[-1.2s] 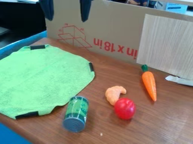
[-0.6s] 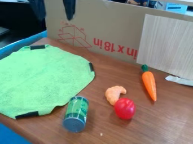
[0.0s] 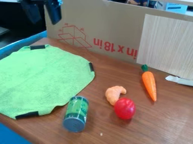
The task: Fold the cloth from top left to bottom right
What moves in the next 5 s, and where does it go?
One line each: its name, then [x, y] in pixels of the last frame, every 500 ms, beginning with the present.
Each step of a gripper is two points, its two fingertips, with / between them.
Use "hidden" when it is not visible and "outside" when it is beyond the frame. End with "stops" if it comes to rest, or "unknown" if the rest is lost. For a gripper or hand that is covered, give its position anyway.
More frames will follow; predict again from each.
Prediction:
black robot gripper: [36, 23]/[55, 24] [39, 25]/[55, 29] [40, 24]/[53, 29] [40, 24]/[51, 29] [37, 25]/[47, 32] [33, 28]/[42, 34] [31, 30]/[39, 37] [29, 33]/[37, 40] [30, 38]/[38, 46] [32, 43]/[39, 51] [34, 44]/[39, 49]

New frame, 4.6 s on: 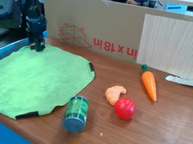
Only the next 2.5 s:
green cloth with black tabs: [39, 78] [38, 77] [38, 75] [39, 72] [39, 73] [39, 80]
black robot gripper: [32, 43]/[39, 51] [35, 45]/[39, 49] [38, 42]/[40, 44] [40, 35]/[42, 37] [37, 40]/[39, 42] [31, 55]/[34, 56]

